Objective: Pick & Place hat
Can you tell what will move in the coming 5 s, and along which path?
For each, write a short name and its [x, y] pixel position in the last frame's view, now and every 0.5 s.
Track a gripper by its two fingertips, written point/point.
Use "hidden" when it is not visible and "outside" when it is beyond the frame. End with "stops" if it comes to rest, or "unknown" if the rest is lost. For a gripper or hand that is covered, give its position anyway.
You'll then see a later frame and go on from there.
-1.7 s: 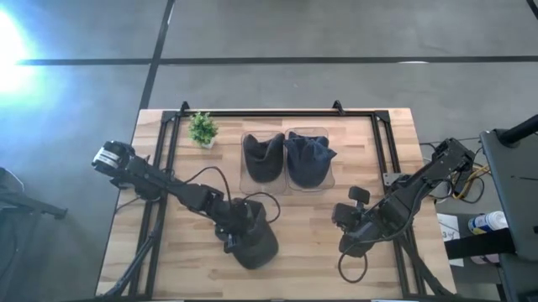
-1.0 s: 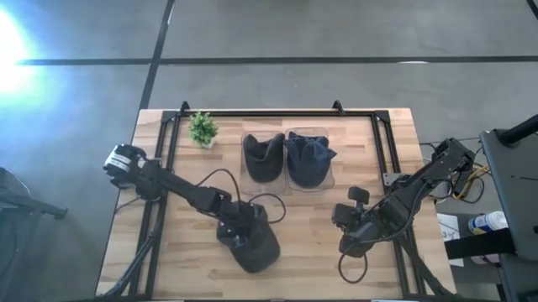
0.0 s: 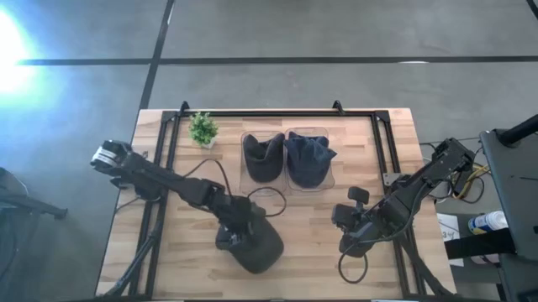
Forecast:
black baseball cap: [250, 237] [250, 213] [250, 189] [250, 165] [260, 165] stops
robot's left gripper: [254, 241]/[254, 241] [241, 220]/[241, 220] [239, 188]/[239, 188] [251, 168]/[251, 168] [260, 163]/[260, 163] [259, 169]/[259, 169] [260, 173]/[259, 174] [266, 170]/[266, 175] [267, 162]/[267, 173] [255, 135]/[258, 149] [212, 132]/[219, 145]
robot's right gripper: [338, 222]/[338, 221] [338, 221]/[338, 221] [337, 220]/[337, 220] [337, 220]/[337, 220] [337, 218]/[337, 218] [337, 219]/[337, 218] [337, 219]/[337, 219] [337, 219]/[337, 219] [337, 219]/[337, 219] [337, 219]/[337, 219] [340, 195]/[340, 195]

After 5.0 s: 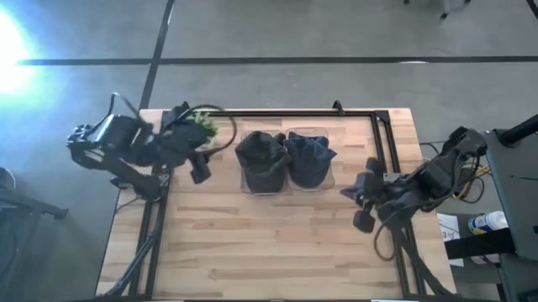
robot's left gripper: [212, 132]/[219, 145] [190, 136]/[199, 145] [196, 159]/[202, 167] [199, 171]/[204, 177] [198, 179]/[203, 184] [197, 178]/[202, 184] [198, 179]/[203, 184] [198, 179]/[203, 185] [198, 177]/[203, 182] [192, 163]/[198, 164] [194, 166]/[199, 166]
robot's right gripper: [340, 195]/[340, 195] [359, 187]/[359, 187] [360, 185]/[360, 185] [361, 208]/[361, 208] [356, 210]/[356, 210] [353, 205]/[353, 205] [352, 209]/[352, 209] [350, 208]/[350, 208] [342, 179]/[342, 179] [353, 148]/[353, 148] [361, 140]/[361, 140]

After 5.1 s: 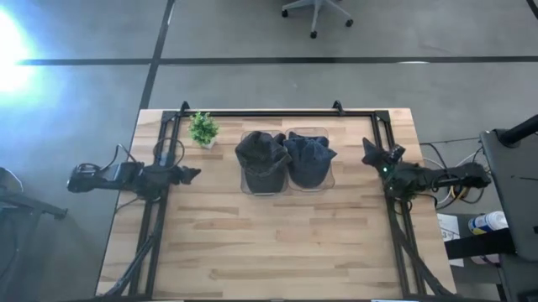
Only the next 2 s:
robot's left gripper: [196, 169]/[201, 169] [195, 168]/[200, 168] [195, 168]/[200, 168] [198, 160]/[202, 162] [211, 181]/[208, 190]

